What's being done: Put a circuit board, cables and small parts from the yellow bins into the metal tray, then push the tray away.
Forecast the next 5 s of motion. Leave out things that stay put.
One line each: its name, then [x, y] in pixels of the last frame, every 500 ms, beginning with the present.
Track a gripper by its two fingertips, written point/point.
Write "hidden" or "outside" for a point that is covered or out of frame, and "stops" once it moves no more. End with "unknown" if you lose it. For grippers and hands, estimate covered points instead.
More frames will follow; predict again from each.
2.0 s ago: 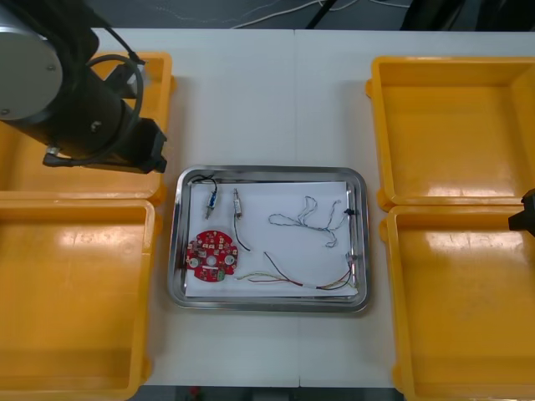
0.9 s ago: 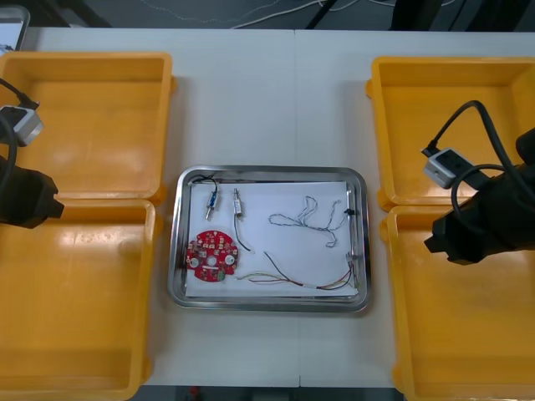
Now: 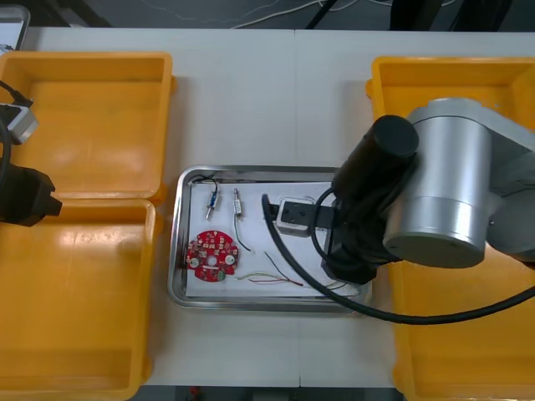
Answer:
metal tray with electronic parts: [269, 238] [269, 238] [269, 238] [269, 238] [269, 238] [268, 239] [265, 236] [263, 218] [264, 191] [268, 165] [273, 140]
robot's right gripper: [329, 266]/[334, 236] [292, 283]/[292, 252] [281, 309]/[278, 279] [272, 314]/[269, 284] [274, 322]/[272, 292] [277, 322]/[276, 300] [275, 314]/[275, 304] [274, 290]/[274, 281] [274, 257]/[274, 249] [274, 234]/[274, 227] [277, 202]/[278, 195]

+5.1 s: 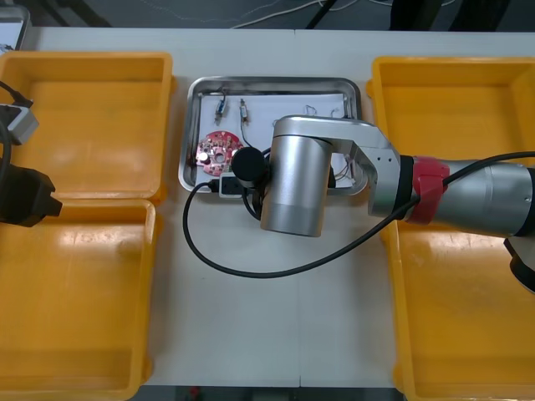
metal tray with electronic parts: [274, 135] [268, 119] [267, 107] [268, 91] [268, 87] stops
robot's right gripper: [279, 195]/[280, 188] [274, 179]/[274, 173] [274, 164]/[274, 158] [276, 146]/[276, 140] [276, 138]/[276, 132] [275, 146]/[275, 121] [278, 152]/[276, 127] [277, 161]/[279, 132] [315, 179]/[327, 151] [367, 191]/[392, 172] [431, 205]/[461, 198]

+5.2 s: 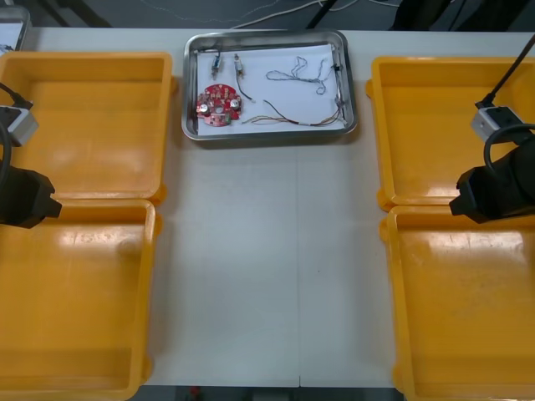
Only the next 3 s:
robot's right gripper: [454, 211]/[486, 207] [493, 222]/[527, 223] [499, 235]/[533, 237] [500, 239]/[533, 242] [498, 234]/[531, 238] stops

